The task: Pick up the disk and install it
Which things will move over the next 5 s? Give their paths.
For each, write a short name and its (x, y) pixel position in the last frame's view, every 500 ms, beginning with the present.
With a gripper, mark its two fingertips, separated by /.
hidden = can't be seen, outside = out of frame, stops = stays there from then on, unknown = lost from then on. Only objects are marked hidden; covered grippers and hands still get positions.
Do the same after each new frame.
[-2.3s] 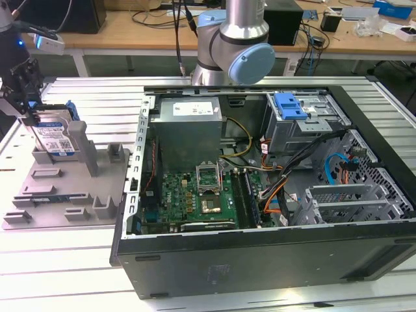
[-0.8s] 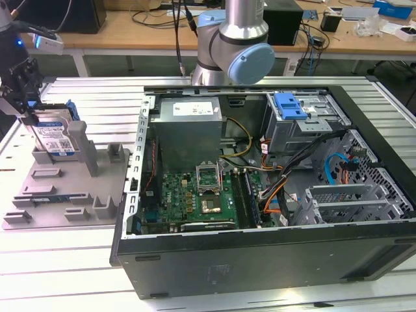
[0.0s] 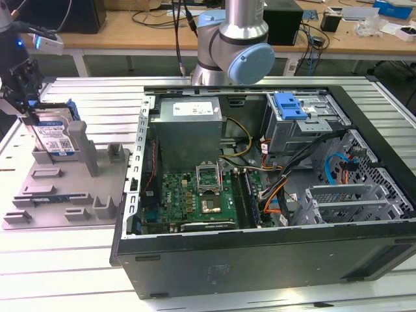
hard disk in blue caddy: (57, 133) (57, 132) (57, 132) (57, 132) (57, 133) (57, 133) (57, 133) (55, 130) (53, 126) (51, 122) (49, 119)
gripper: (40, 112)/(32, 124) (39, 114)/(34, 124) (39, 115)/(34, 124) (39, 115)/(34, 124) (39, 115)/(33, 125) (39, 116)/(33, 125) (39, 117)/(33, 126) (37, 115)/(32, 123) (35, 111)/(30, 119) (33, 107)/(28, 115) (31, 103)/(25, 111)

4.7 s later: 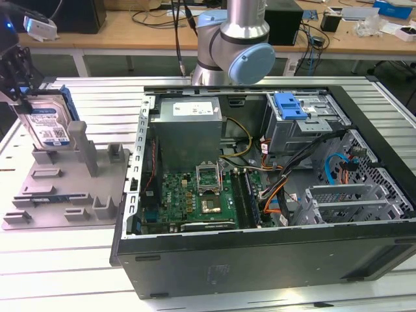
hard disk in blue caddy: (50, 121) (48, 118) (46, 114) (44, 109) (41, 104) (39, 98) (36, 93) (34, 87) (31, 81) (29, 76) (25, 69)
gripper: (32, 105)/(26, 113) (30, 102)/(24, 110) (28, 97)/(22, 105) (25, 92)/(19, 100) (22, 87)/(16, 95) (19, 81)/(12, 89) (15, 75)/(9, 82) (12, 68)/(5, 75) (9, 62)/(1, 70) (5, 57)/outside (1, 49)/outside

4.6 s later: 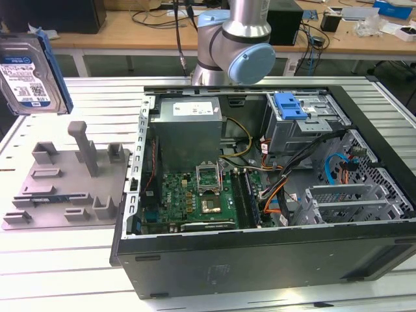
hard disk in blue caddy: (28, 75) (25, 68) (21, 61) (18, 54) (16, 49) (17, 49) (19, 49) (23, 48) (32, 48) (38, 49) (45, 51)
gripper: (5, 55)/outside (1, 48)/outside outside outside outside outside outside outside outside (9, 23)/(0, 30) (16, 25)/(7, 32)

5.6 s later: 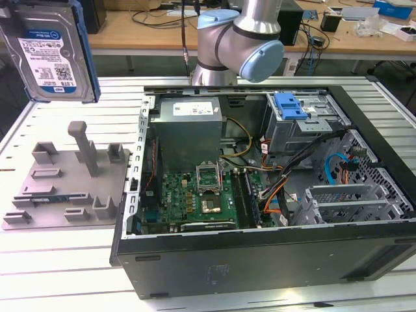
hard disk in blue caddy: (55, 55) (61, 57) (67, 59) (74, 61) (87, 63) (99, 64) (109, 66) (117, 68) (127, 71) (137, 73) (152, 78)
gripper: (27, 28)/(18, 35) (32, 30)/(24, 37) (39, 32)/(31, 39) (46, 34)/(38, 42) (56, 35)/(49, 43) (70, 36)/(63, 44) (82, 37)/(76, 46) (92, 39)/(86, 48) (101, 41)/(97, 50) (112, 44)/(108, 53) (127, 47)/(124, 57)

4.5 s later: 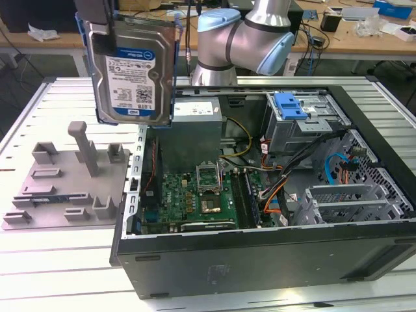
hard disk in blue caddy: (137, 73) (152, 78) (166, 82) (181, 86) (196, 89) (212, 93) (227, 96) (243, 99) (254, 102) (259, 103) (264, 103)
gripper: (112, 44)/(108, 53) (127, 47)/(124, 57) (141, 51)/(138, 61) (156, 54)/(155, 64) (170, 57)/(169, 67) (183, 60)/(183, 71) (199, 63)/(200, 74) (215, 66)/(217, 78) (235, 70)/(239, 82) (246, 72)/(250, 84) (246, 72)/(251, 84)

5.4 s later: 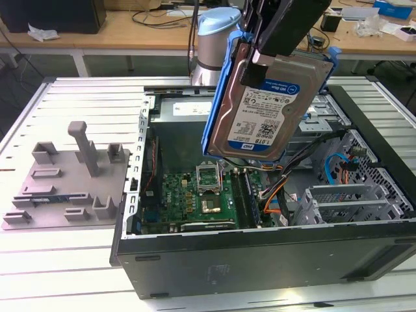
hard disk in blue caddy: (268, 104) (268, 104) (268, 104) (268, 104) (270, 105) (275, 106) (281, 108) (290, 109) (301, 113) (311, 117) (318, 119)
gripper: (246, 72)/(251, 84) (246, 72)/(251, 84) (246, 72)/(251, 84) (247, 72)/(251, 84) (247, 72)/(251, 84) (253, 74)/(258, 86) (256, 75)/(262, 87) (264, 77)/(270, 89) (274, 82)/(281, 94) (281, 87)/(289, 100) (291, 89)/(299, 103)

